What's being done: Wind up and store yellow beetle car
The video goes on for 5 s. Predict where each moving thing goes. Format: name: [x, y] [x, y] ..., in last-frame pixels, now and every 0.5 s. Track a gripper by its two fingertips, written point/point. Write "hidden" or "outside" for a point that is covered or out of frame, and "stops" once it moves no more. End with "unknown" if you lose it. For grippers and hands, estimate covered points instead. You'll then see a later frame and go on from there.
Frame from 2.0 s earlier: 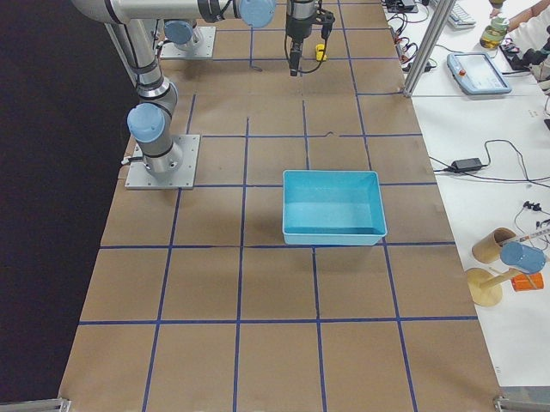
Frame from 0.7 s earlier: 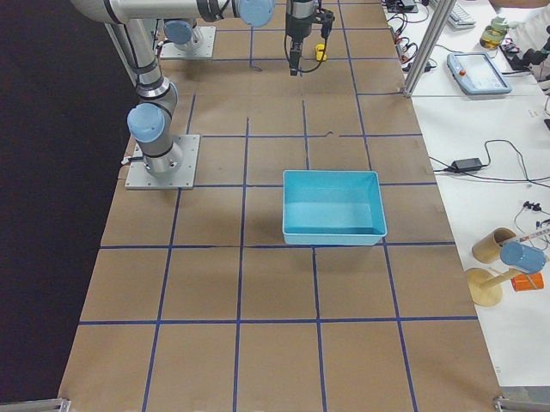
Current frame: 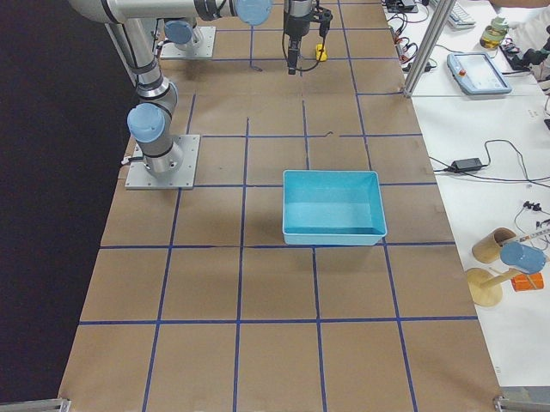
robot's left gripper: outside outside outside [318, 4]/[303, 8] [329, 21]/[311, 23] [335, 38]/[317, 38] [334, 46]/[317, 46] [332, 49]/[316, 49] [327, 50]/[320, 50] stops

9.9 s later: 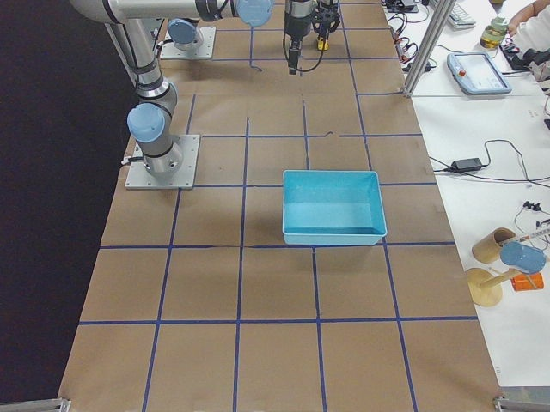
yellow beetle toy car: [322, 42] [322, 41] [324, 56] [326, 73] [329, 94] [331, 108] stops
robot's left gripper: [327, 40]/[320, 40] [326, 39]/[319, 39] [331, 30]/[316, 31] [324, 7]/[309, 12] outside outside stops
robot's right gripper: [296, 56]/[293, 74] [296, 56]/[293, 74] [296, 56]/[293, 74] [296, 56]/[293, 74] [296, 55]/[293, 73] [294, 55]/[296, 73] [291, 57]/[308, 71] [305, 66]/[327, 75] [313, 80]/[336, 83] [314, 91]/[336, 91] [319, 101]/[340, 99]

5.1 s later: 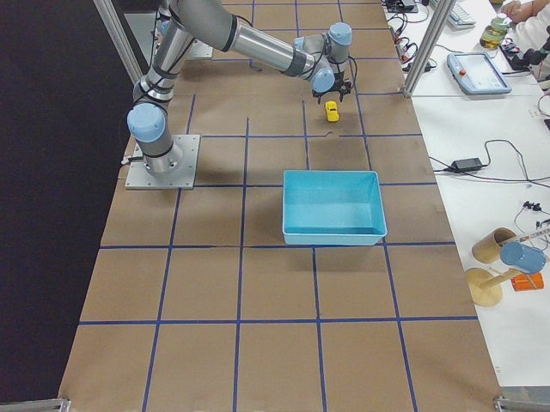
yellow beetle toy car: [332, 111] [334, 109] [335, 107] [337, 107] [341, 115] [344, 127] [341, 155] [336, 176] [330, 197] [323, 205] [316, 210]
robot's right gripper: [320, 103]/[340, 102] [322, 108]/[342, 106] [324, 112]/[341, 111] [333, 105]/[343, 105] [338, 104]/[350, 106] [338, 126]/[350, 131] [340, 152]/[348, 160] [340, 167]/[342, 177] [331, 194]/[331, 204] [319, 203]/[319, 214] [314, 204]/[314, 215]

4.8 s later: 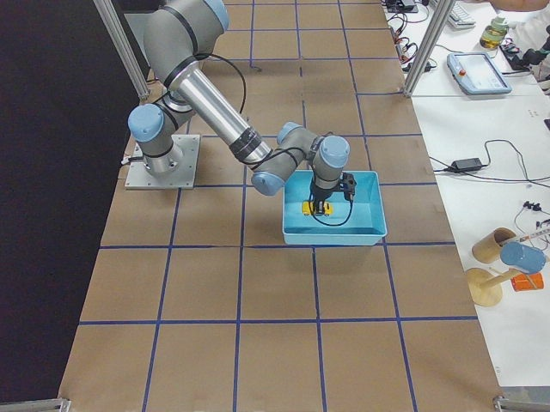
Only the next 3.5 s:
robot's right gripper: [315, 204]/[315, 215] [318, 197]/[318, 217] [330, 180]/[329, 202] [329, 120]/[325, 140] [321, 77]/[317, 94] [309, 62]/[306, 78] [301, 62]/[299, 78] [301, 66]/[301, 82]

